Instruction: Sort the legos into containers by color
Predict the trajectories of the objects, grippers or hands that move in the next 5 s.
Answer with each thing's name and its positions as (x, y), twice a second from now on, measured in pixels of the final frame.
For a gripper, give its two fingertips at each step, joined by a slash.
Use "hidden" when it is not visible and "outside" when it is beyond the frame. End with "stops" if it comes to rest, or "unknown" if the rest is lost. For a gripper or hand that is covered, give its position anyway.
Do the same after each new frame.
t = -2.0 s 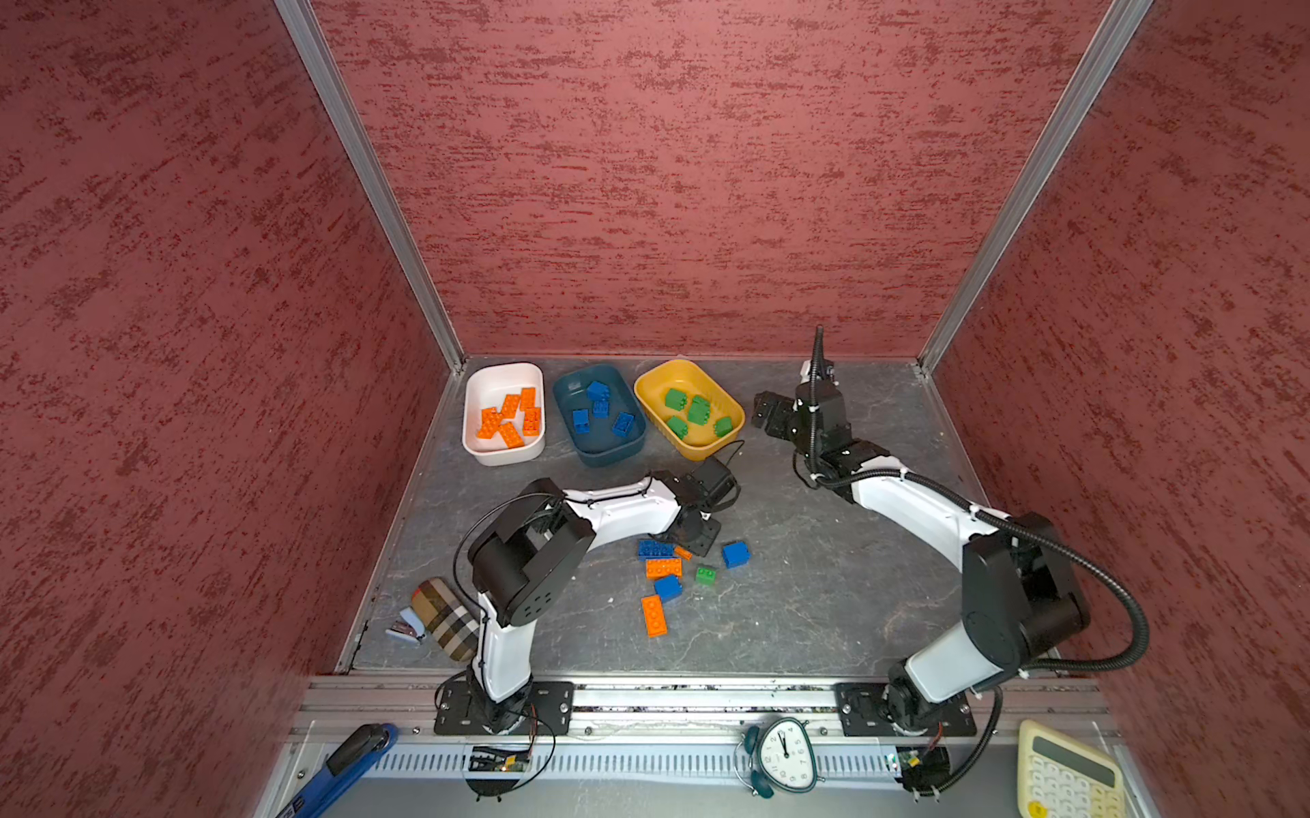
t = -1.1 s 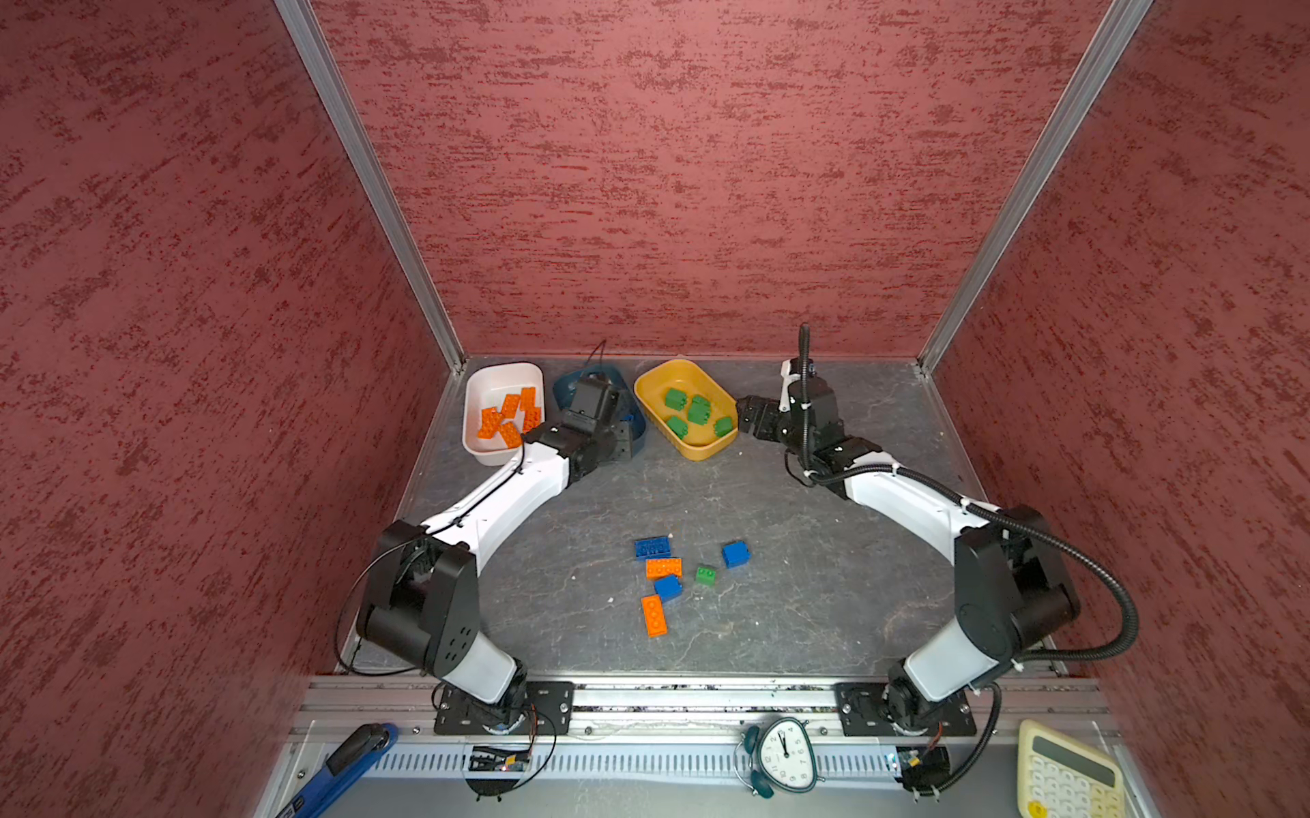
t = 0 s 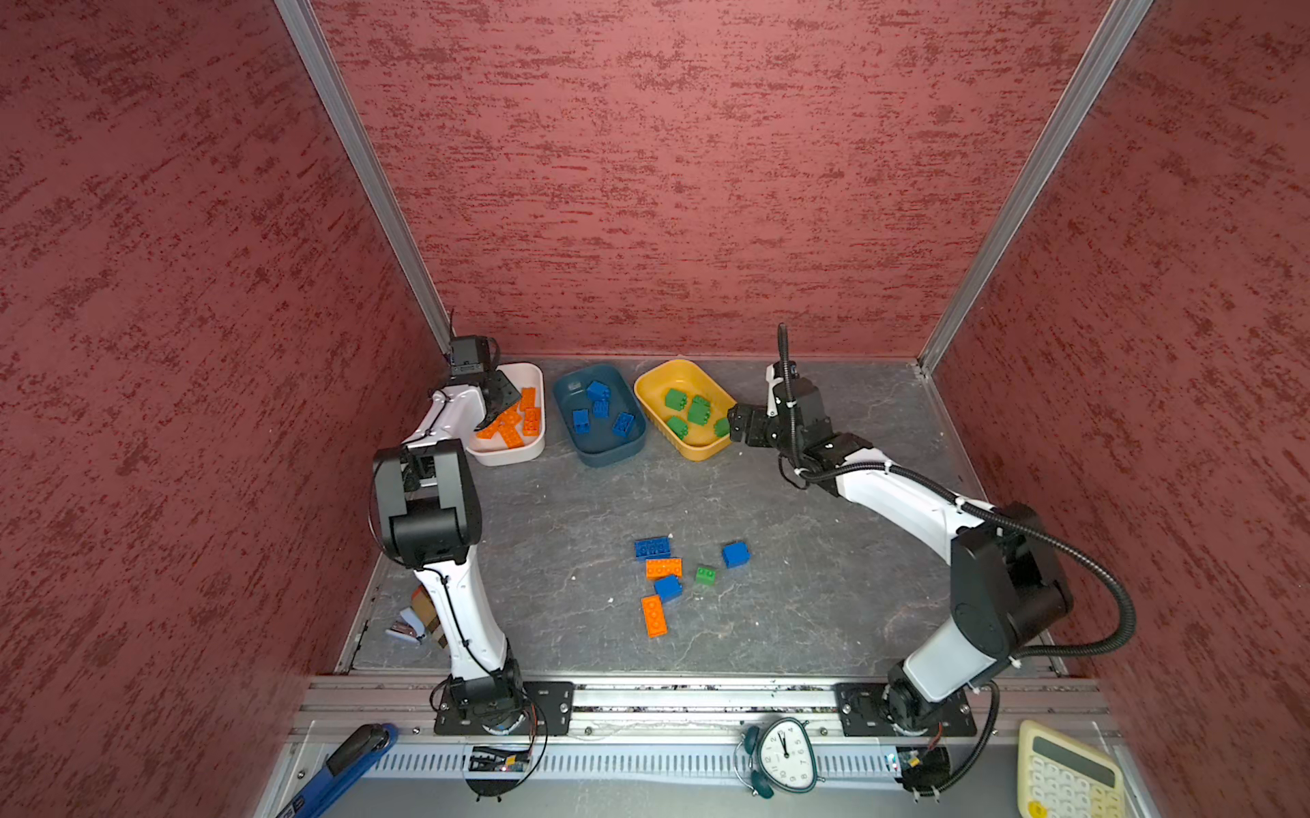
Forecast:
long blue lego brick: (653, 546) (653, 546) (653, 546) (653, 546) (649, 544) (642, 533) (633, 514) (618, 462) (606, 415) stops
robot's left gripper: (489, 406)/(508, 393) (540, 408)/(584, 395) (618, 452)/(659, 471) (644, 512)/(670, 539) (651, 533)/(669, 553) (650, 538)/(659, 547) (638, 502)/(649, 507) (617, 448)/(630, 449) (590, 386)/(603, 383) (581, 372)/(599, 365) (588, 385)/(627, 373)
robot's right gripper: (729, 413)/(774, 416) (729, 423)/(773, 425) (736, 443)/(781, 446) (737, 438)/(781, 442) (738, 439)/(782, 443) (739, 439)/(783, 443) (738, 446)/(782, 449) (739, 452)/(783, 455) (740, 459)/(784, 462) (727, 490)/(769, 488) (721, 550)/(754, 546)

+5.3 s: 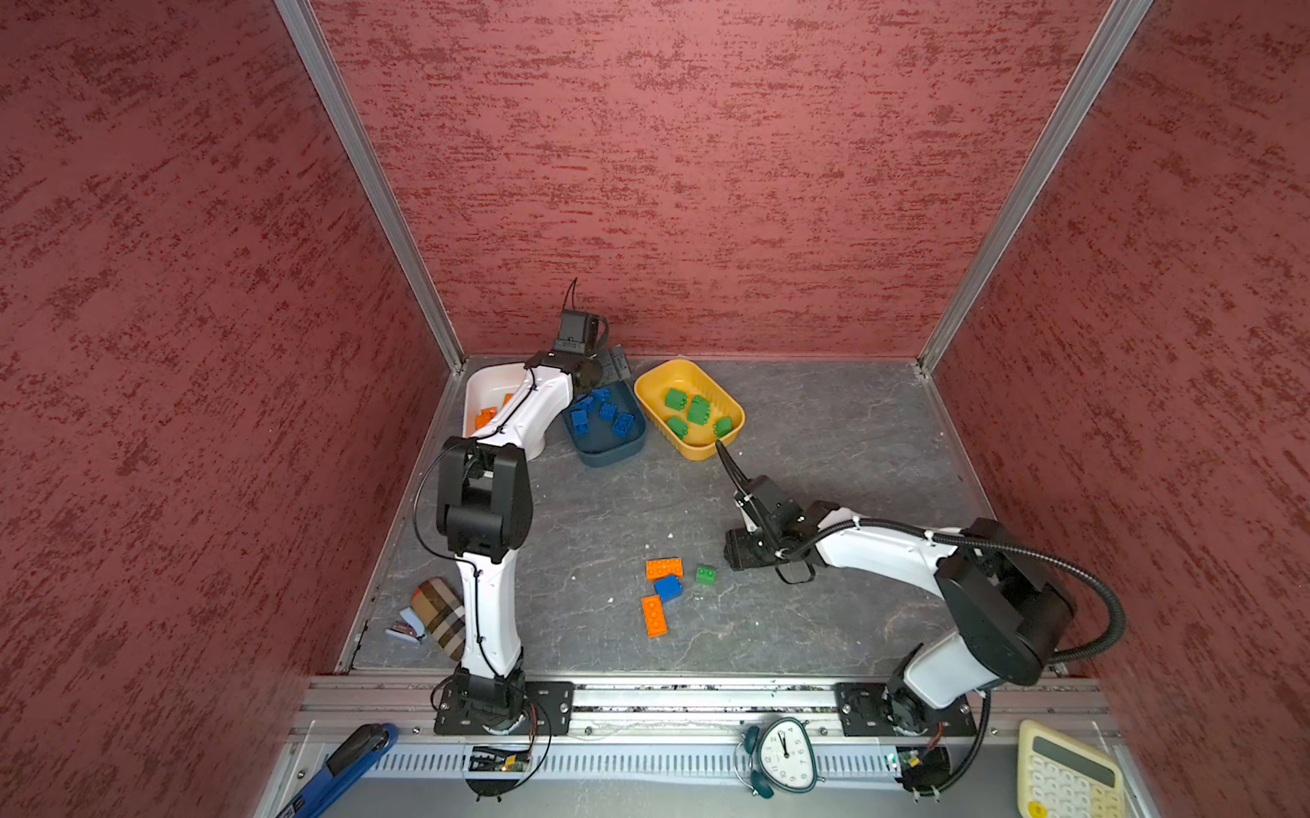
robot's left gripper: (582, 379)/(622, 365) (579, 386)/(619, 372) (557, 415)/(598, 397) (541, 462)/(582, 439) (544, 472)/(585, 448) (560, 480)/(601, 458) (569, 472)/(609, 451) (571, 475)/(611, 453) (571, 475)/(611, 454) (575, 475)/(616, 455) (590, 481)/(635, 473)
robot's right gripper: (725, 556)/(753, 552) (725, 552)/(745, 548) (660, 464)/(678, 458) (613, 426)/(630, 420) (600, 424)/(629, 411) (664, 495)/(692, 472) (705, 570)/(722, 541) (702, 598)/(714, 569) (700, 586)/(706, 567) (702, 577)/(706, 562) (703, 560)/(708, 545)

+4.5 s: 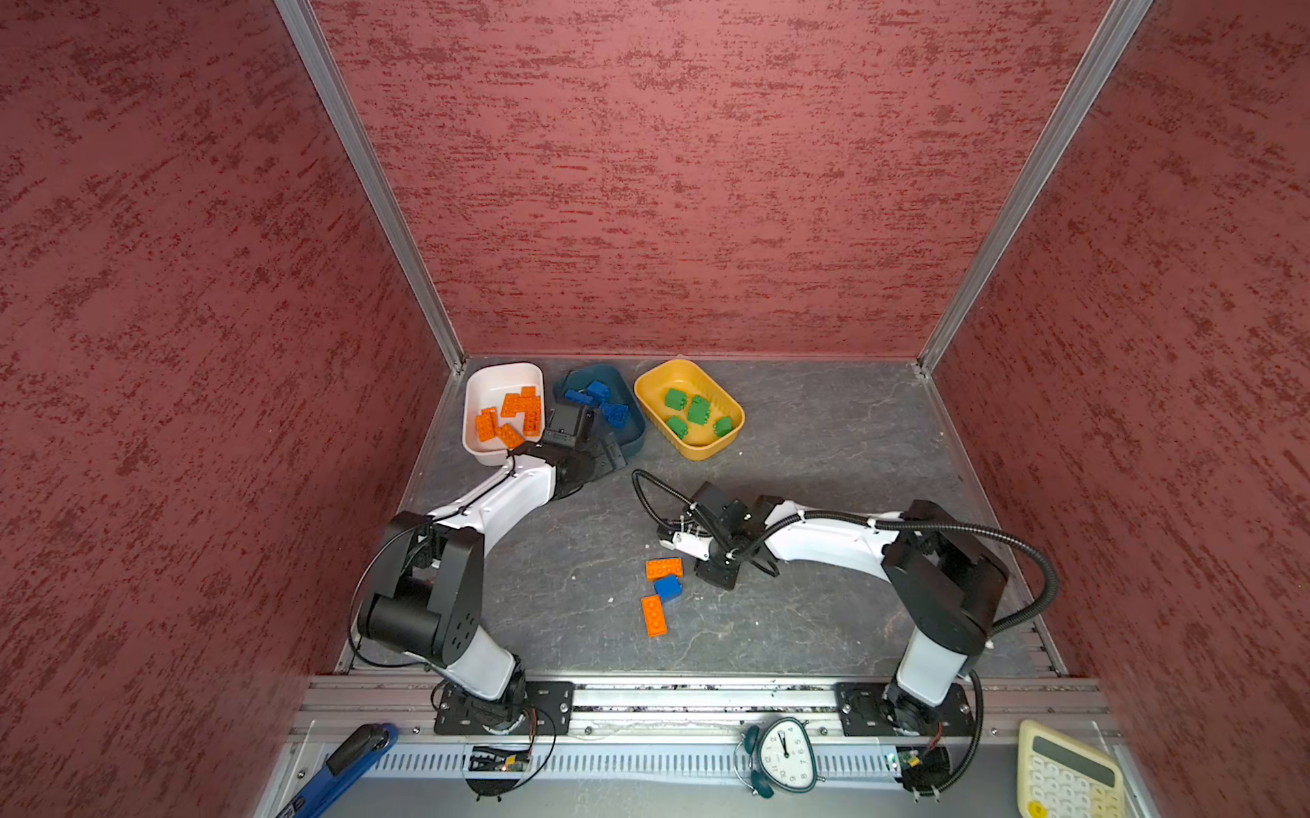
long orange lego brick: (663, 566) (663, 566) (663, 566) (663, 566) (661, 566) (659, 566) (653, 559) (606, 502) (543, 444) (519, 429) (518, 438)
robot's left gripper: (577, 474)/(618, 456) (589, 482)/(634, 474) (594, 498)/(640, 494) (620, 520)/(666, 528) (645, 546)/(679, 571) (657, 560)/(679, 580) (655, 552)/(665, 560) (614, 484)/(628, 484) (517, 429)/(528, 421) (483, 417)/(503, 399) (499, 412)/(535, 382)
robot's right gripper: (702, 577)/(707, 562) (702, 557)/(708, 542) (702, 479)/(712, 470) (688, 414)/(704, 409) (692, 407)/(734, 398) (721, 399)/(768, 396) (730, 388)/(777, 389) (719, 394)/(765, 387) (723, 397)/(769, 391) (726, 412)/(771, 404) (679, 501)/(703, 460)

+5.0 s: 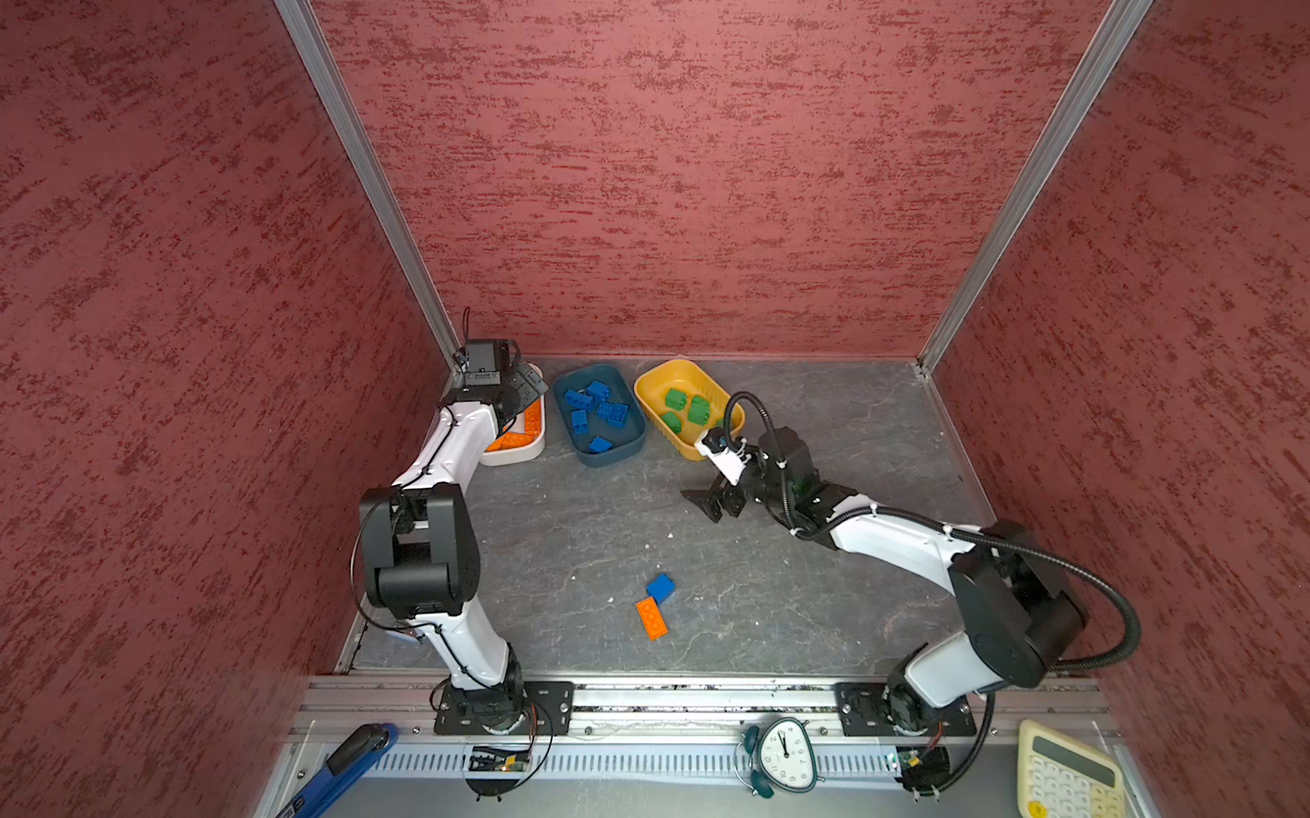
square blue lego brick: (659, 587) (659, 587) (659, 587) (655, 584) (647, 546) (629, 468) (612, 438) hidden (606, 438) stops
robot's left gripper: (497, 412)/(533, 383) (511, 435)/(548, 405) (505, 440)/(542, 410) (499, 453)/(538, 424) (506, 455)/(546, 428) (531, 480)/(574, 457) (517, 524)/(560, 495) (530, 527)/(575, 502) (572, 532)/(621, 521) (631, 540)/(675, 565) (647, 568)/(684, 604)
robot's right gripper: (681, 493)/(707, 453) (670, 568)/(666, 520) (666, 606)/(652, 572) (659, 598)/(651, 579) (648, 560)/(645, 543) (620, 476)/(625, 462) (597, 436)/(606, 424) (596, 436)/(620, 411) (655, 455)/(694, 429) (731, 434)/(778, 436) (748, 429)/(794, 438)

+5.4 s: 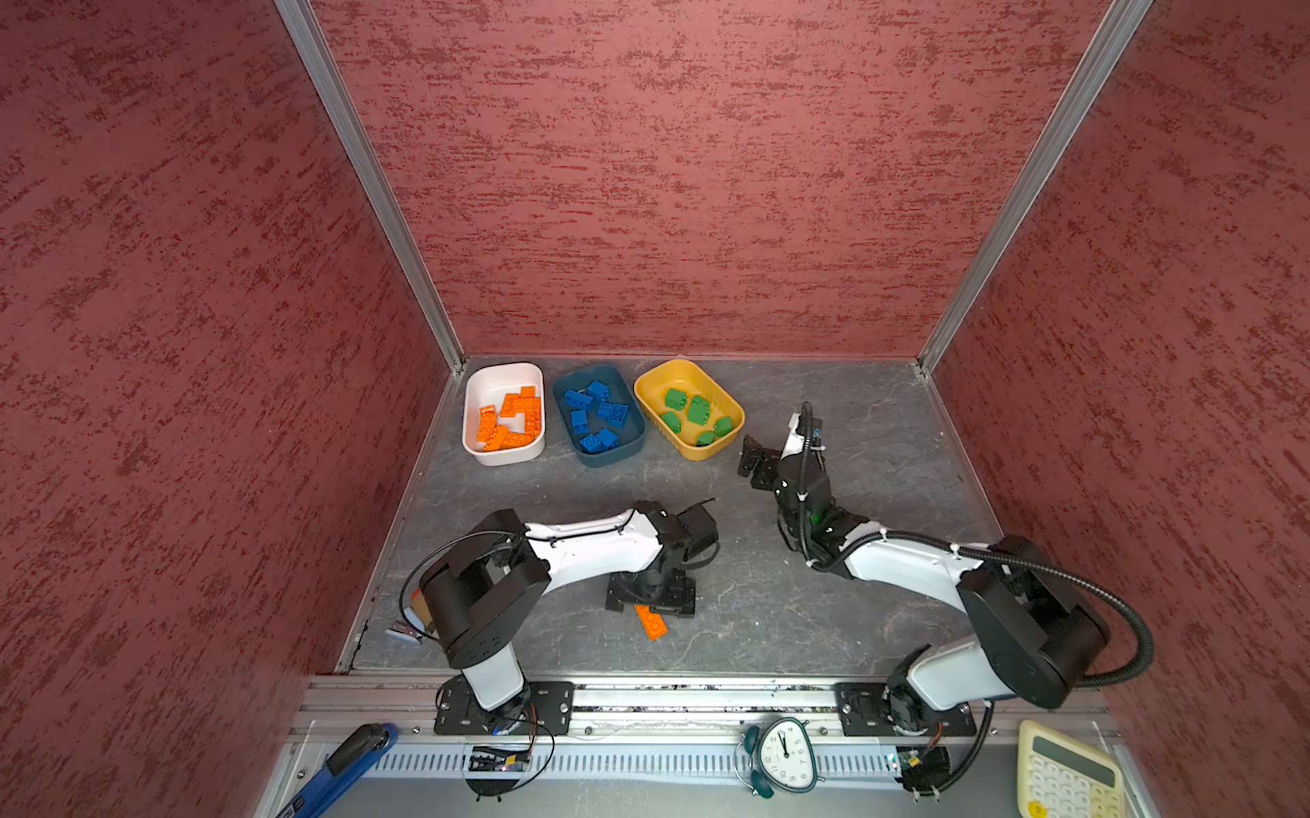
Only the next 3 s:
long orange lego brick: (651, 618) (654, 616) (622, 556) (554, 452) (522, 421) hidden (512, 421)
robot's left gripper: (626, 608)/(677, 615) (645, 616)/(664, 615) (631, 560)/(645, 557) (534, 442)/(546, 435) (494, 416)/(517, 401) (494, 421)/(541, 404) (469, 505)/(515, 483)
robot's right gripper: (748, 437)/(794, 447) (758, 442)/(804, 452) (758, 435)/(805, 446) (761, 427)/(807, 440) (771, 425)/(816, 442) (860, 432)/(908, 456) (872, 452)/(920, 468)

